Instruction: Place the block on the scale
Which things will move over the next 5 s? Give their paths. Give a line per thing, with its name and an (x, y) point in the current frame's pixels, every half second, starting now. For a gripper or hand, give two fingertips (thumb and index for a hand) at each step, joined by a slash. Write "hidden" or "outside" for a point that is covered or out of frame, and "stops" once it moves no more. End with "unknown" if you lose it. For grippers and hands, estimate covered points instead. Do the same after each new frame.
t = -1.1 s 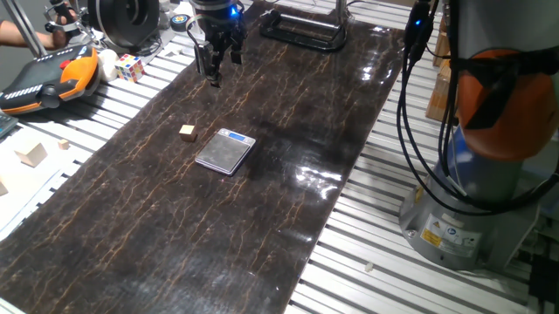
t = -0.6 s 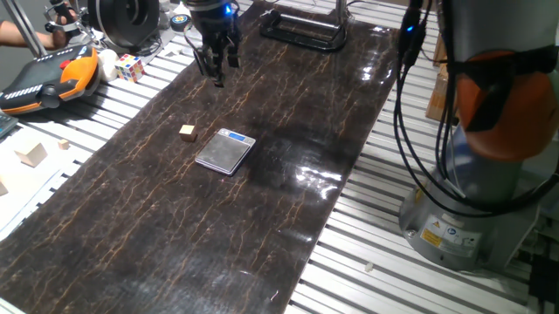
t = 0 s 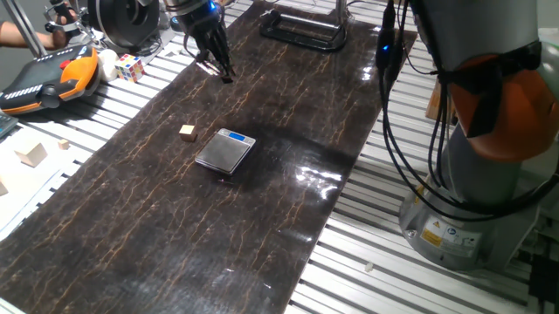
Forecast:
human hand: (63, 17)/(73, 13) (63, 17)/(73, 13) (63, 17)/(74, 12) (59, 12)/(71, 9) (46, 1)/(57, 3) outside outside outside (24, 8)/(33, 11) (23, 6)/(32, 9) (22, 2)/(31, 4)
gripper: (229, 80)/(232, 74) (230, 77)/(230, 77) (230, 77)/(230, 77) (230, 77)/(230, 77) (229, 78)/(229, 78) (225, 80)/(225, 80) (202, 96)/(204, 92) (183, 112)/(191, 99) (175, 117)/(183, 102) stops

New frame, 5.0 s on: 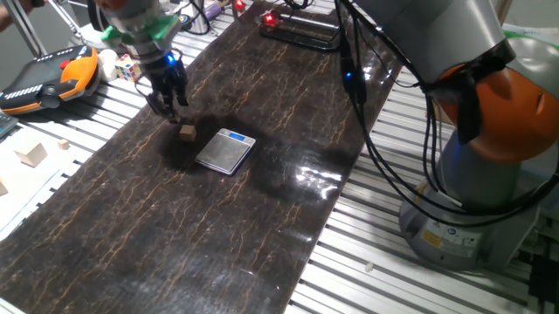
small wooden block: (188, 133) (188, 133) (188, 133) (188, 132) (189, 130) (198, 127) (212, 133) (219, 141) (221, 144) (221, 148) (219, 149)
human hand: (22, 2)/(31, 4) (23, 8)/(33, 11) (25, 9)/(35, 13) (26, 9)/(36, 13) (26, 7)/(37, 11) (28, 4)/(40, 8) (34, 6)/(46, 10) (37, 8)/(49, 9) (38, 9)/(50, 3) (36, 8)/(48, 5) (30, 3)/(43, 6)
gripper: (175, 119)/(184, 104) (176, 129)/(185, 114) (178, 134)/(186, 119) (183, 135)/(189, 123) (185, 132)/(189, 124) (193, 123)/(198, 115) (210, 137)/(215, 128) (216, 143)/(220, 134) (216, 147)/(221, 138) (215, 149)/(223, 137) (207, 136)/(215, 126)

